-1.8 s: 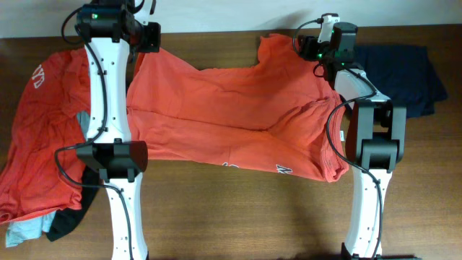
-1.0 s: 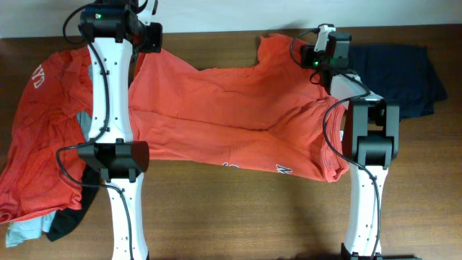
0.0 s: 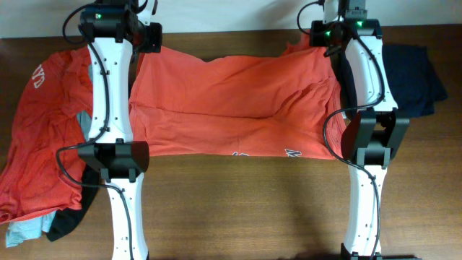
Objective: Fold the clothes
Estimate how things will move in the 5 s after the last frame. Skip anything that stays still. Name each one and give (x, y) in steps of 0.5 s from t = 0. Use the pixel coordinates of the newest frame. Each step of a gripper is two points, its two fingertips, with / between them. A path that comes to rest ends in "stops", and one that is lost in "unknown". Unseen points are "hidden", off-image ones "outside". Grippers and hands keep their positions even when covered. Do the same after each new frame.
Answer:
robot's left gripper: (151, 44)/(151, 44) (151, 44)/(151, 44) (151, 43)/(151, 43) (151, 43)/(151, 43) (151, 43)/(151, 43) (151, 44)/(151, 44) (151, 43)/(151, 43) (147, 38)/(147, 38) (135, 37)/(135, 37) (130, 44)/(130, 44) (133, 60)/(133, 60)
robot's right gripper: (311, 35)/(311, 35) (303, 44)/(320, 44) (310, 23)/(328, 20) (272, 39)/(287, 35) (283, 43)/(298, 41) (284, 47)/(298, 45) (290, 45)/(291, 45) (297, 22)/(297, 22) (313, 19)/(314, 19) (328, 39)/(328, 39) (323, 59)/(323, 59)

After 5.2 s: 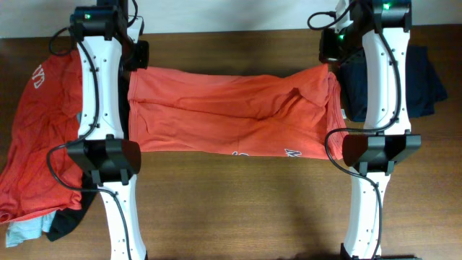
orange-red T-shirt: (237, 113) (240, 119) (244, 121) stops
robot's left gripper: (136, 68)/(136, 68) (143, 88)/(143, 88) (148, 106)/(148, 106) (148, 104)/(148, 104) (149, 103)/(149, 103) (149, 102)/(149, 102) (147, 101)/(151, 101) (139, 101)/(157, 101) (133, 111)/(149, 109) (131, 131)/(147, 128) (145, 131)/(145, 131)
robot's right gripper: (322, 61)/(322, 61) (319, 74)/(320, 74) (319, 74)/(320, 74) (325, 65)/(325, 65) (326, 95)/(326, 95) (316, 121)/(316, 121) (312, 121)/(325, 122) (314, 82)/(334, 83) (312, 81)/(332, 81) stops

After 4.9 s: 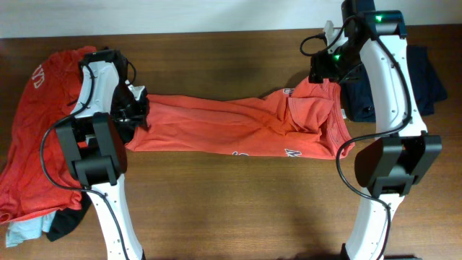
orange-red T-shirt: (245, 124) (234, 123) (222, 121) (214, 120) (223, 120) (233, 121) (236, 121) stops
black garment: (97, 144) (96, 144) (95, 143) (95, 142) (100, 139) (104, 136) stops
robot's left gripper: (141, 132)/(147, 131) (145, 127)/(146, 127) (117, 108)/(118, 108) (100, 110)/(101, 109) (151, 93)/(152, 93) (174, 94)/(175, 94) (188, 104)/(190, 104) (193, 105)/(220, 114) (143, 97)/(173, 99) (148, 97)/(166, 98) (145, 105)/(145, 105)
robot's right gripper: (309, 80)/(329, 80) (308, 84)/(329, 84) (305, 88)/(325, 88) stops

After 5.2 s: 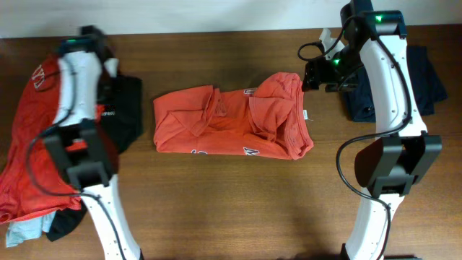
robot's left gripper: (116, 106)/(116, 106) (75, 109)/(108, 98) (129, 96)/(162, 94) (181, 89)/(211, 95) (199, 105)/(229, 112) (192, 107)/(216, 111) (206, 113)/(211, 114) (208, 104)/(209, 104) (233, 115)/(234, 116) (224, 111)/(255, 118) (187, 89)/(221, 96)

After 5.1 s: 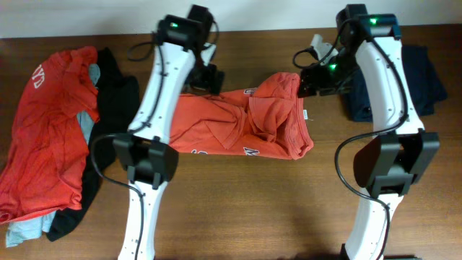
robot's left gripper: (179, 86)/(212, 92) (104, 84)/(136, 72) (92, 86)/(123, 72) (92, 85)/(123, 72) (92, 85)/(123, 71) stops
robot's right gripper: (296, 96)/(316, 94) (236, 120)/(253, 108) (210, 135)/(225, 120) (217, 135)/(224, 127) (216, 136)/(225, 127) (221, 132)/(221, 132) (221, 145)/(229, 136) (219, 147)/(229, 136) (224, 146)/(228, 142) (231, 147)/(231, 147) (248, 148)/(249, 146)

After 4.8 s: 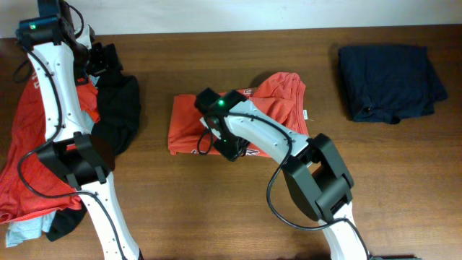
orange-red T-shirt: (242, 121) (243, 121) (243, 121) (243, 121) (243, 121) (242, 121) (248, 121) (265, 119) (264, 119) (240, 123) (224, 126)
robot's right gripper: (239, 151)/(239, 151) (241, 145)/(259, 132) (251, 96)/(277, 88) (292, 112)/(310, 113) (289, 115)/(305, 116) (283, 116)/(297, 117) (273, 122)/(276, 123) (304, 113)/(304, 113) (289, 108)/(290, 108) (245, 119)/(245, 119) (211, 130)/(230, 116)

